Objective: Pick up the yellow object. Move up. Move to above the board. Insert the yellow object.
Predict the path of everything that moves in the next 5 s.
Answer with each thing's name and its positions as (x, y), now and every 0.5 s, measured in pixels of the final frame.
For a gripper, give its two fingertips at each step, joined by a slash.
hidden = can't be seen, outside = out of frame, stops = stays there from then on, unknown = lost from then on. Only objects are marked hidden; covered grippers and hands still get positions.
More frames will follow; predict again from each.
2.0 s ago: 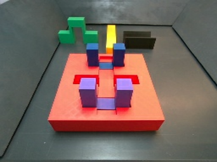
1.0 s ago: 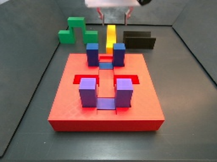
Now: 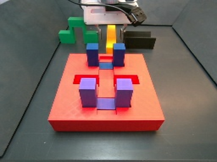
gripper: (120, 39)/(101, 39) (122, 38)/(103, 39) (123, 39)/(104, 40) (122, 43)/(103, 43) (122, 42)/(103, 43) (123, 35)/(104, 36) (124, 36)/(105, 36) (125, 37)/(106, 38) (125, 39)/(106, 39) (124, 40)/(105, 40) (119, 40)/(111, 40)

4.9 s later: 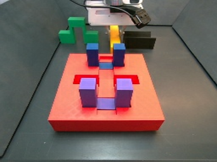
yellow bar: (115, 39) (113, 39) (113, 38) (113, 33) (114, 13) hidden hidden hidden hidden hidden hidden
gripper: (119, 40)/(111, 40) (117, 40)/(109, 40) (117, 40)/(109, 40) (117, 38)/(109, 38) (118, 16)/(108, 16) outside outside outside outside outside outside

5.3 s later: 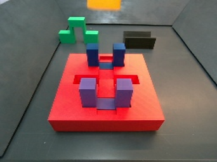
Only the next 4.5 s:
yellow bar: (104, 1) (111, 22) (119, 44) (115, 51) (109, 58) (104, 62) (104, 64) (106, 66) (107, 75) (107, 81)
gripper: outside (121, 14)/(101, 14) (126, 39)/(107, 40) (123, 48)/(105, 48) (116, 54)/(99, 54) (111, 58)/(94, 57) (114, 58)/(97, 57) (114, 61)/(97, 60) (114, 71)/(98, 70) (114, 76)/(99, 75)

